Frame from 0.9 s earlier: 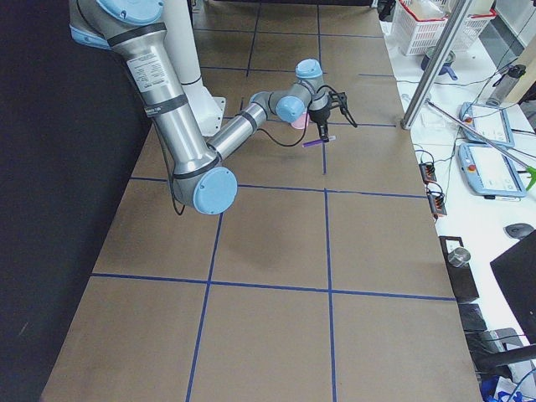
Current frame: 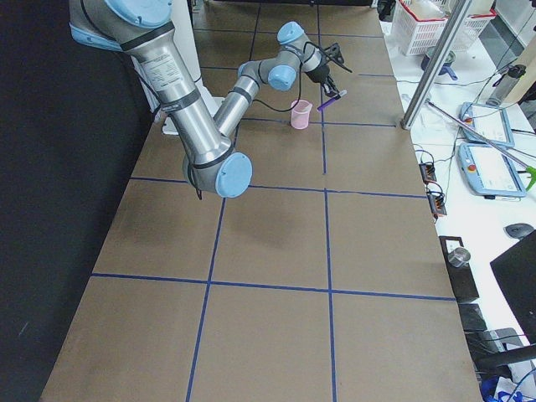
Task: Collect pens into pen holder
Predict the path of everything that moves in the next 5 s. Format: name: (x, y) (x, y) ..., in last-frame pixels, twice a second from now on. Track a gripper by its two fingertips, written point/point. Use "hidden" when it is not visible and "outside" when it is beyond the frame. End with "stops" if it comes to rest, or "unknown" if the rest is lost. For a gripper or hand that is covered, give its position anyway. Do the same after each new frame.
purple marker pen: (332, 100) (323, 84) (318, 90) (313, 96) (309, 102) (304, 107) stops
robot's left gripper: (315, 2)/(311, 8) (315, 2)/(310, 8) (315, 2)/(310, 8) (315, 2)/(311, 8) (315, 2)/(311, 8) (316, 2)/(311, 8) (316, 2)/(312, 8) (316, 2)/(312, 8) (315, 1)/(311, 8) outside/(306, 5) outside/(292, 3)
robot's right gripper: (338, 96)/(339, 99) (329, 80)/(330, 83) (324, 77)/(325, 80) (322, 90)/(323, 92) (313, 97)/(314, 100) (310, 95)/(311, 101) (310, 84)/(314, 98) (323, 84)/(326, 100) (340, 121)/(345, 140) (351, 177)/(363, 199) (348, 231)/(362, 257)

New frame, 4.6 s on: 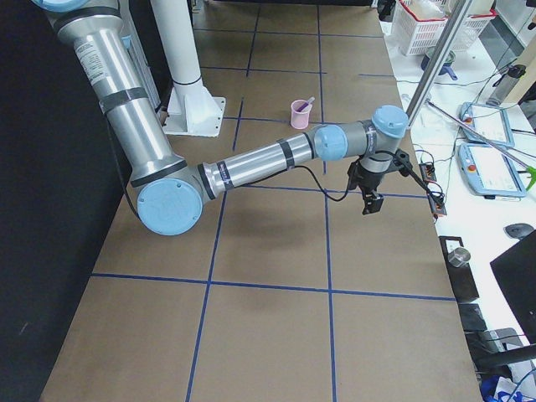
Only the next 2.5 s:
robot's left gripper: outside/(302, 4) outside/(291, 3) stops
robot's right gripper: (353, 190)/(365, 213) (343, 240)/(358, 267) (327, 256)/(340, 284) (294, 265)/(304, 294) (284, 265)/(293, 294) (287, 263)/(297, 291)

